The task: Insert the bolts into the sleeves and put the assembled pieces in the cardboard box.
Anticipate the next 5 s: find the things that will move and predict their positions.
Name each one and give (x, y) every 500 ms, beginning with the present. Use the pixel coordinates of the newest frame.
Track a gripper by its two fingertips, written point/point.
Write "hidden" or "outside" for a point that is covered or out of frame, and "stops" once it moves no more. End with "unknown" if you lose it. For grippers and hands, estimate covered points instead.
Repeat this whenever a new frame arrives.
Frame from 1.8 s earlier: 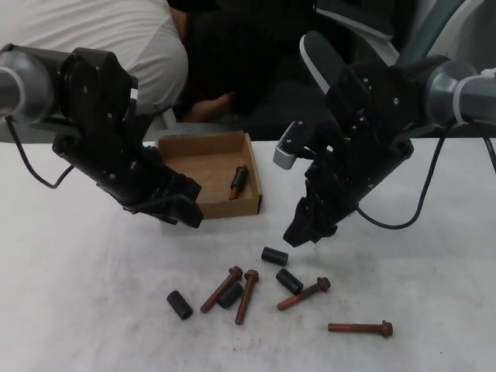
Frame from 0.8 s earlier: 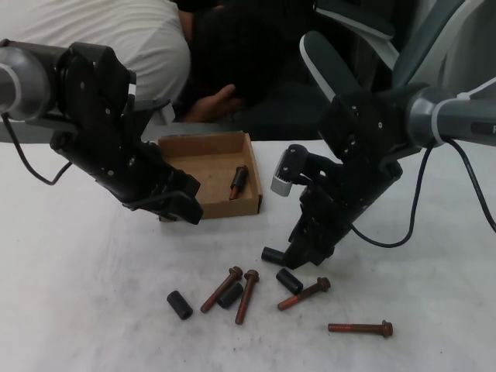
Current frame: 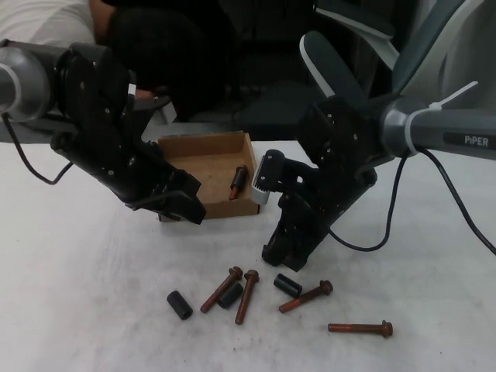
black sleeve: (274, 255) (260, 260) (265, 260) (282, 256) (284, 254) (284, 253) (291, 249) (296, 246) (296, 246) (301, 220) (283, 174)
rusty bolt: (222, 288) (222, 288) (222, 288) (222, 288) (222, 288) (222, 288) (222, 288) (222, 288) (230, 297) (205, 258) (228, 160)
black sleeve: (230, 295) (230, 295) (230, 295) (232, 295) (240, 298) (241, 299) (241, 299) (242, 299) (249, 303) stops
rusty bolt: (246, 295) (246, 295) (246, 295) (247, 296) (252, 297) (253, 298) (253, 298) (253, 298) (266, 301) stops
left gripper: (201, 219)/(177, 217) (191, 246)/(169, 242) (219, 276)/(196, 266) (218, 278)/(194, 266) (219, 294)/(197, 285) (220, 297)/(197, 286) (226, 299)/(203, 284) (233, 294)/(208, 279) (238, 298)/(229, 291) (212, 260)/(202, 253) (235, 158)/(228, 153)
right gripper: (271, 260)/(277, 249) (257, 265)/(262, 254) (262, 265)/(268, 254) (278, 261)/(284, 251) (280, 259)/(286, 248) (280, 259)/(286, 248) (288, 254)/(294, 243) (292, 252)/(298, 241) (292, 252)/(298, 241) (297, 225)/(302, 215) (281, 178)/(283, 170)

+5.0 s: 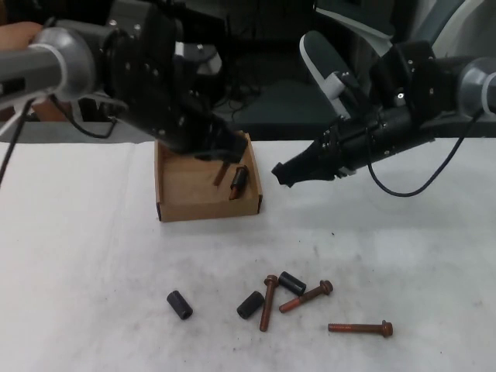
black sleeve: (283, 174) (278, 142) (275, 99) (273, 73) (261, 73) (253, 76) (256, 69) (259, 60) stops
rusty bolt: (228, 160) (230, 92) (240, 31) (246, 9) (246, 9) (253, 11) (263, 12) (260, 12) (255, 12) stops
left gripper: (235, 158)/(228, 153) (237, 85)/(232, 80) (246, 23)/(242, 20) (252, 2)/(247, 0) (252, 2)/(247, 0) (258, 2)/(254, 0) (268, 2)/(263, 0) (266, 2)/(261, 0) (260, 2)/(256, 0) stops
right gripper: (281, 178)/(283, 170) (276, 145)/(278, 138) (272, 100)/(275, 94) (270, 73)/(273, 67) (258, 74)/(261, 68) (250, 77)/(253, 71) (252, 69)/(256, 63) (256, 60)/(259, 54) stops

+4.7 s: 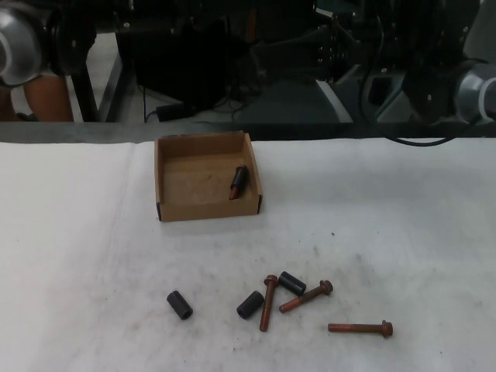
black sleeve: (260, 60) (256, 62) (253, 64) (261, 61) (276, 51) (278, 52) (274, 34) (271, 28) (265, 23) (258, 19) (255, 19)
rusty bolt: (253, 12) (252, 16) (252, 19) (259, 20) (263, 15) (264, 17) (259, 8) (259, 5) (265, 6) stops
left gripper: (258, 2)/(253, 0) (258, 7)/(254, 3) (259, 11)/(254, 6) (265, 10)/(261, 6) (267, 5)/(263, 1) (269, 6)/(265, 2) (264, 1)/(259, 0) (264, 0)/(260, 0) (272, 1)/(267, 0) (280, 2)/(275, 0) (278, 3)/(273, 1)
right gripper: (257, 61)/(260, 55) (253, 63)/(256, 57) (249, 65)/(253, 59) (258, 62)/(261, 55) (273, 52)/(276, 46) (275, 52)/(278, 46) (271, 35)/(274, 29) (268, 29)/(272, 22) (262, 24)/(265, 18) (255, 20)/(259, 14) (253, 20)/(256, 14)

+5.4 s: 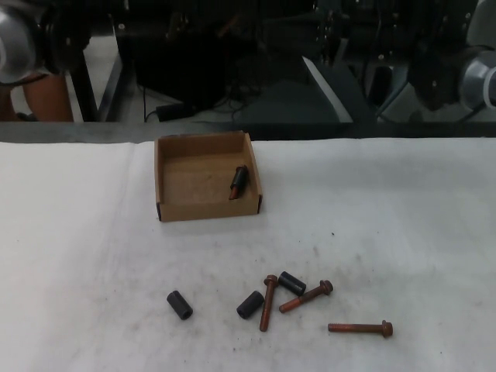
black sleeve: (263, 34) (271, 109) (300, 187) (336, 198) (348, 198) (345, 226) (348, 226) (351, 227) stops
rusty bolt: (239, 14) (191, 145) (157, 186) (137, 225) (133, 242) (131, 242) (131, 253) (130, 264) (130, 268) stops
left gripper: (248, 8)/(243, 3) (205, 149)/(198, 143) (168, 191)/(158, 184) (144, 231)/(134, 225) (137, 247)/(127, 241) (135, 247)/(125, 241) (135, 258)/(115, 252) (134, 268)/(105, 263) (131, 278)/(102, 272) (133, 283)/(108, 277) (141, 281)/(120, 276)
right gripper: (261, 36)/(264, 29) (268, 111)/(270, 103) (296, 190)/(302, 181) (330, 201)/(339, 194) (341, 201)/(350, 194) (338, 228)/(347, 221) (341, 229)/(351, 222) (345, 231)/(354, 223) stops

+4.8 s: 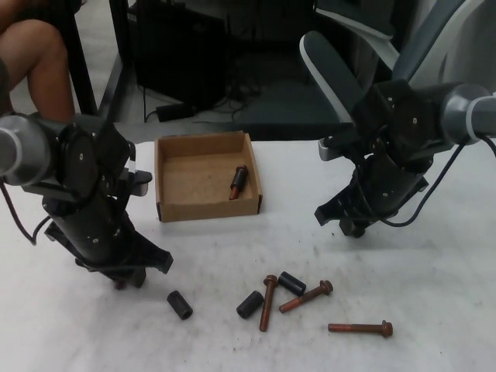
black sleeve: (353, 228) (351, 228) (350, 228) (338, 206) (319, 171) (292, 143) (272, 136) (260, 140) (253, 140) (251, 132) (246, 127)
rusty bolt: (129, 268) (135, 268) (142, 267) (162, 219) (191, 140) (213, 95) (226, 77) (240, 81) (249, 84) (249, 83) (244, 80)
left gripper: (139, 284)/(116, 279) (143, 277)/(126, 271) (148, 270)/(136, 263) (168, 217)/(159, 211) (198, 134)/(192, 128) (222, 88)/(216, 82) (235, 73)/(229, 67) (249, 76)/(243, 70) (259, 79)/(253, 72) (259, 77)/(253, 71) (253, 74)/(248, 68)
right gripper: (346, 232)/(356, 223) (345, 232)/(354, 223) (344, 232)/(353, 223) (333, 210)/(340, 202) (315, 174)/(319, 167) (289, 145)/(292, 138) (269, 139)/(272, 132) (257, 143)/(260, 136) (250, 142)/(253, 135) (248, 134)/(251, 127) (243, 130)/(246, 123)

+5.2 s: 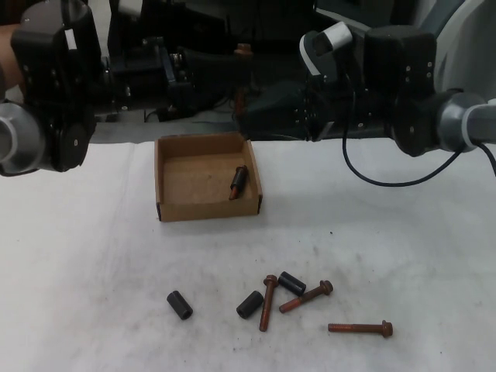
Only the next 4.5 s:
black sleeve: (244, 126) (237, 130) (233, 133) (234, 125) (235, 122) (232, 117) (229, 112) (247, 89) (254, 78) (249, 77)
rusty bolt: (241, 79) (241, 81) (239, 81) (232, 77) (232, 74) (231, 70) (230, 66) (230, 56) (232, 58) (236, 65)
left gripper: (250, 73)/(245, 67) (251, 74)/(246, 68) (250, 74)/(245, 68) (242, 71)/(236, 64) (242, 67)/(236, 61) (241, 64)/(235, 57) (239, 60)/(234, 53) (234, 55)/(228, 49) (235, 61)/(229, 55) (241, 68)/(235, 62)
right gripper: (241, 129)/(244, 122) (234, 133)/(237, 126) (230, 135)/(233, 128) (231, 127)/(234, 120) (232, 124)/(235, 117) (229, 119)/(232, 112) (226, 114)/(229, 107) (244, 91)/(247, 84) (251, 80)/(254, 73) (246, 78)/(249, 71)

